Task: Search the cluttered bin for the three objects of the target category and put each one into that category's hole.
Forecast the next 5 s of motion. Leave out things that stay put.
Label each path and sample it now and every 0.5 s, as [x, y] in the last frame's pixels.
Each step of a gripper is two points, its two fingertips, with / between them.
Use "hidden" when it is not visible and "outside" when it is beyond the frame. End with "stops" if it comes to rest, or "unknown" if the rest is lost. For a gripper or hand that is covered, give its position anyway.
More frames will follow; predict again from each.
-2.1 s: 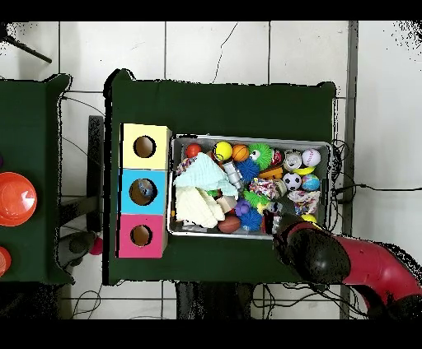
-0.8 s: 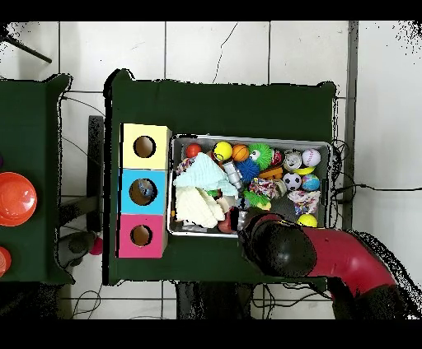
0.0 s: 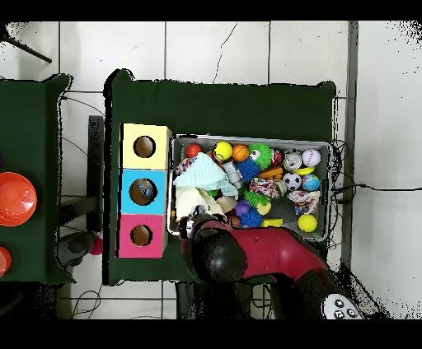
crumpled blue patterned paper ball: [200, 211] [186, 212] [178, 214] [170, 217] [160, 220] [154, 223] [153, 222] [153, 217] [152, 216] [151, 212] [148, 208]
gripper: [197, 215]/[203, 214] [182, 216]/[188, 215] [176, 218]/[181, 217] [168, 219]/[175, 218] [156, 223]/[162, 223] [152, 227]/[158, 227] [149, 226]/[155, 226] [151, 218]/[157, 219] [151, 217]/[157, 218] [148, 214]/[154, 215] [145, 209]/[152, 209]

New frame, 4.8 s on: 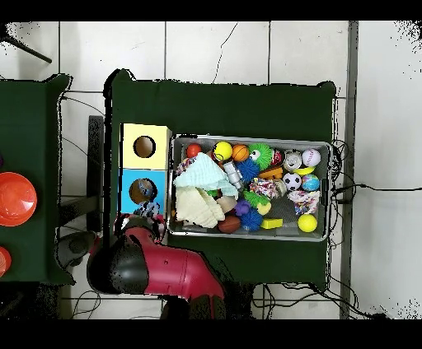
crumpled blue patterned paper ball: [149, 209] [146, 204] [140, 207] [142, 206] [141, 203] [141, 202] [142, 200] [142, 200] [142, 199] [142, 193] [142, 192]
gripper: [146, 211]/[153, 212] [144, 205]/[150, 206] [139, 209]/[145, 209] [139, 207]/[145, 208] [139, 204]/[144, 205] [140, 202]/[145, 203] [140, 202]/[146, 202] [140, 201]/[146, 202] [140, 201]/[146, 202] [135, 200]/[150, 202] [135, 200]/[150, 202]

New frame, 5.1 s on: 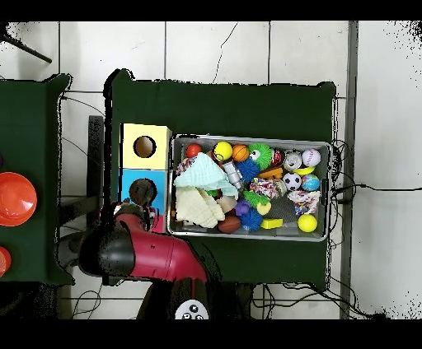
gripper: [135, 200]/[150, 202] [141, 197]/[156, 200] [168, 192]/[183, 196] [203, 189]/[217, 193] [241, 193]/[255, 197] [270, 202]/[284, 205] [278, 215]/[291, 216] [272, 223]/[284, 222] [271, 223]/[283, 223] [271, 222]/[283, 222] [271, 217]/[283, 216]

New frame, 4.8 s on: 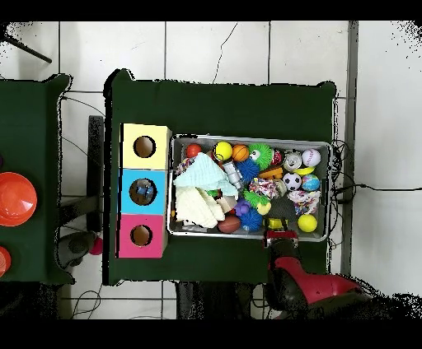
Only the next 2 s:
gripper: [271, 218]/[283, 217] [271, 217]/[283, 216] [271, 213]/[283, 212] [273, 215]/[285, 214] [281, 217]/[294, 217]

